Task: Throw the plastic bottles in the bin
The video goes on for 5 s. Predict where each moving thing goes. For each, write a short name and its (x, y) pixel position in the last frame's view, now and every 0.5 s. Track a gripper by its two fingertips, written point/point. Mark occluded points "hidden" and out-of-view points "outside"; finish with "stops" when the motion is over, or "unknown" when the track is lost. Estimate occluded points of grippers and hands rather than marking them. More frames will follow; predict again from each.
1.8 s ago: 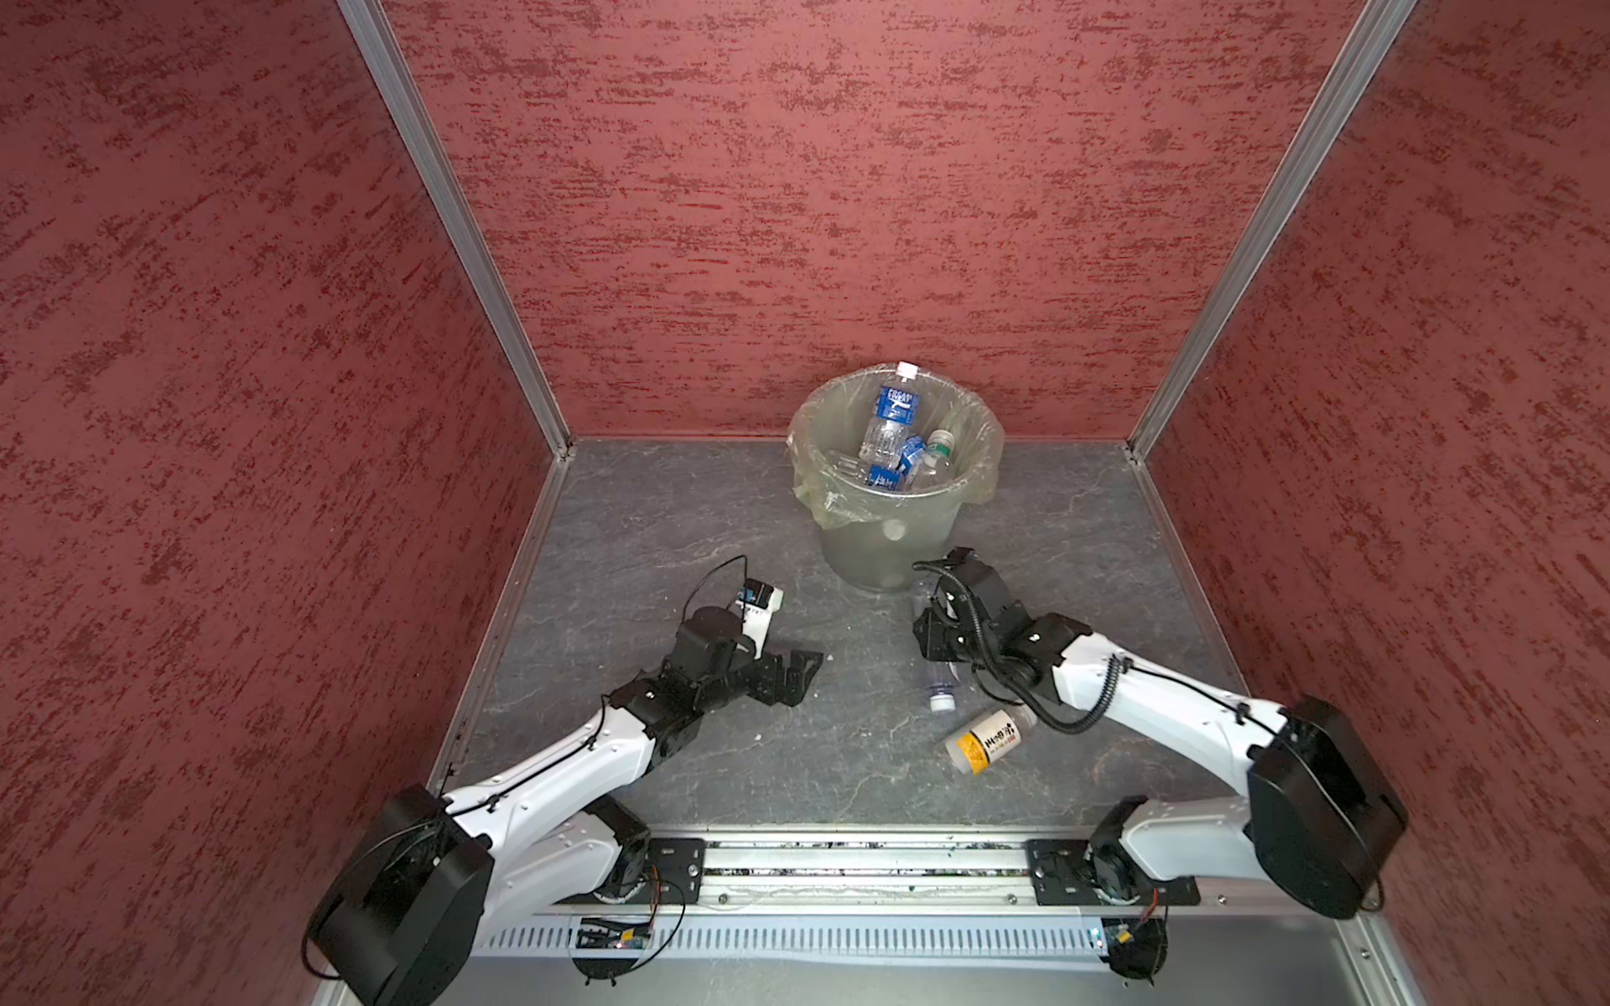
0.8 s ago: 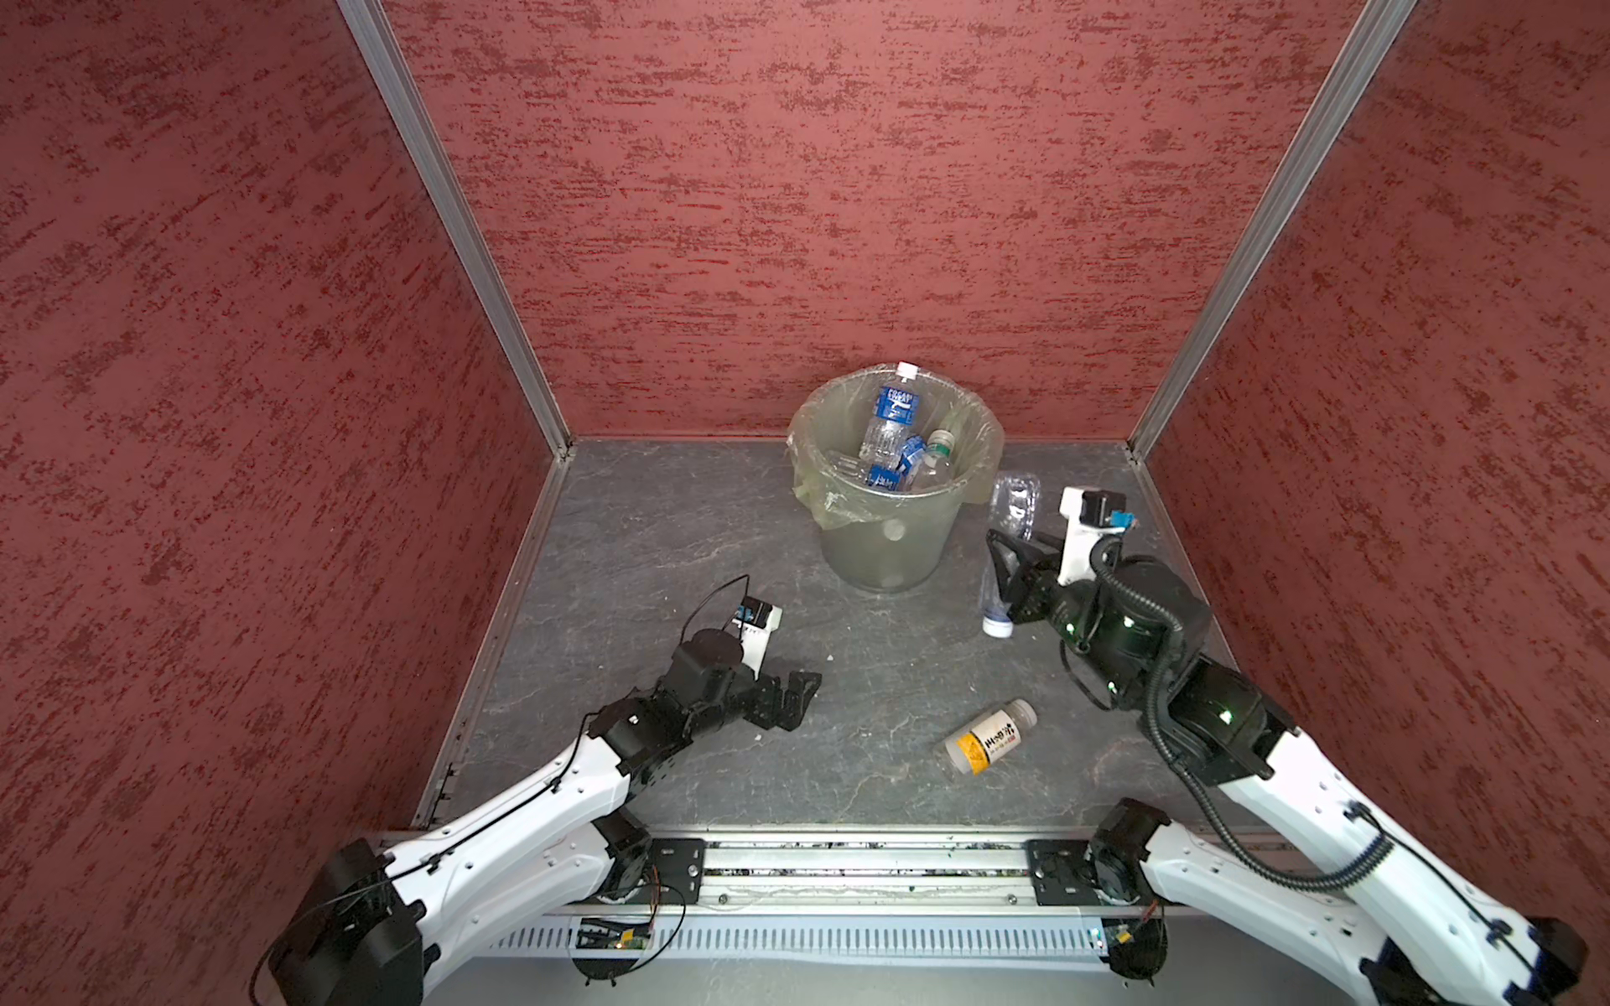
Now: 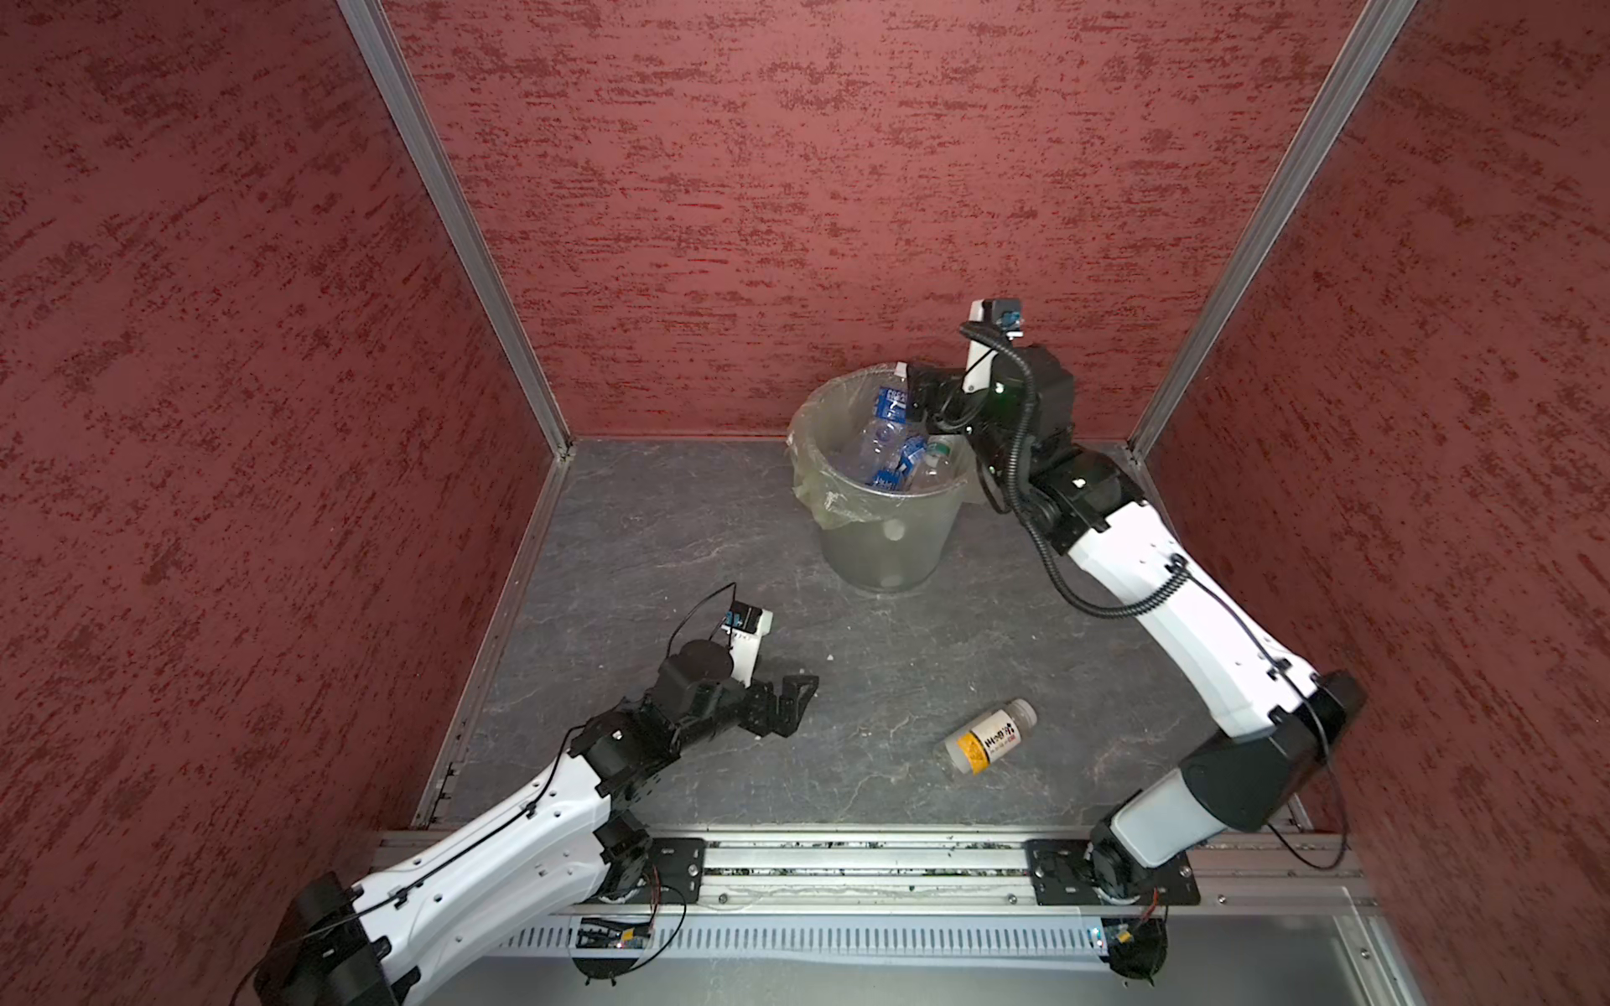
bottle with orange and white label: (991, 737) (991, 737) (991, 737) (991, 737) (991, 737) (991, 737) (989, 736) (979, 730) (965, 718) (963, 672) (967, 586)
robot's left gripper: (763, 661)/(817, 683) (787, 659)/(841, 687) (809, 651)/(862, 685) (823, 646)/(874, 684) (817, 650)/(866, 686) (822, 653)/(868, 691) (814, 650)/(860, 686) (812, 648)/(859, 683) (810, 647)/(857, 682) (804, 651)/(851, 685) (796, 658)/(846, 690)
robot's right gripper: (917, 362)/(986, 361) (959, 451)/(1027, 453) (987, 541)/(1052, 553) (982, 625)/(1042, 647) (962, 692)/(1017, 714) (955, 727)/(1010, 750) (952, 736)/(1009, 757) (953, 718)/(1007, 729) (948, 708)/(991, 714) (937, 684)/(973, 687) (953, 625)/(989, 625)

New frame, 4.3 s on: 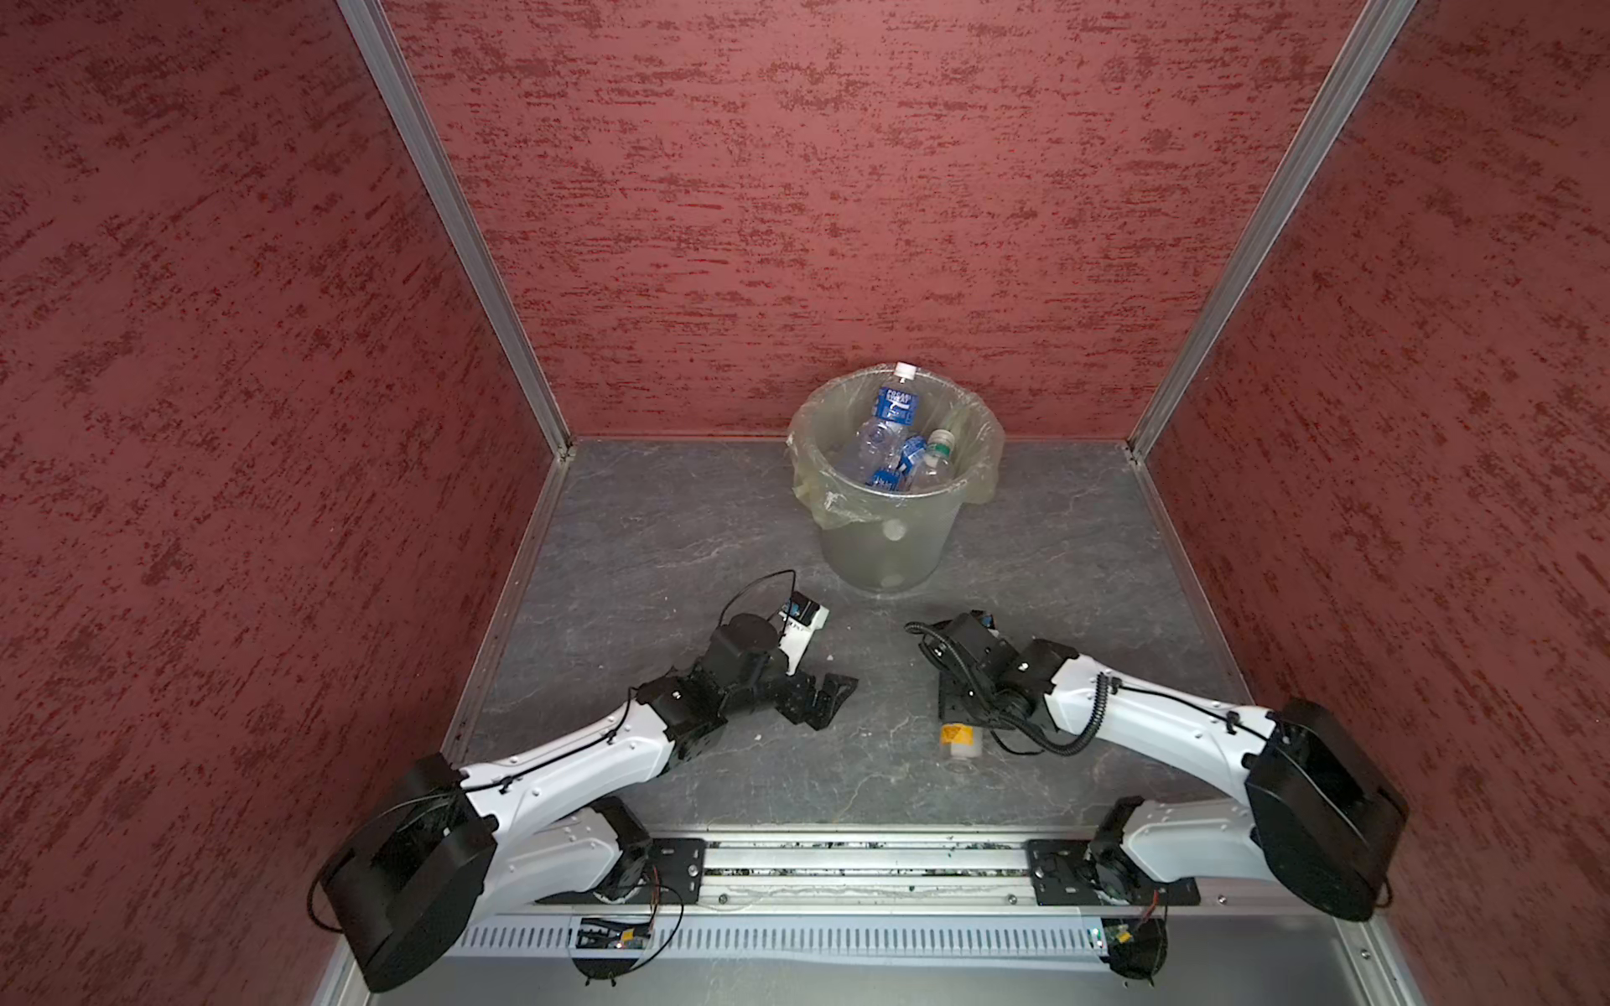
bottle with orange and white label: (961, 712) (965, 626) (969, 541) (974, 455) (917, 420) (899, 450) stops
robot's left gripper: (808, 650)/(855, 684) (799, 656)/(847, 688) (791, 653)/(842, 682) (784, 653)/(836, 681) (771, 660)/(823, 688) (769, 653)/(824, 679) (734, 608)/(792, 614) (703, 583)/(759, 576) (679, 556)/(739, 547) (640, 563)/(705, 561) (613, 558)/(676, 552)
robot's right gripper: (942, 701)/(979, 705) (943, 639)/(979, 640) (973, 603)/(1009, 601) (956, 448)/(1000, 447) (916, 399)/(979, 402) (962, 421)/(1033, 428) (1004, 514)/(1075, 521) (1032, 544)/(1104, 559) (1040, 550)/(1112, 567) (1036, 542)/(1105, 554) (1039, 533)/(1107, 546)

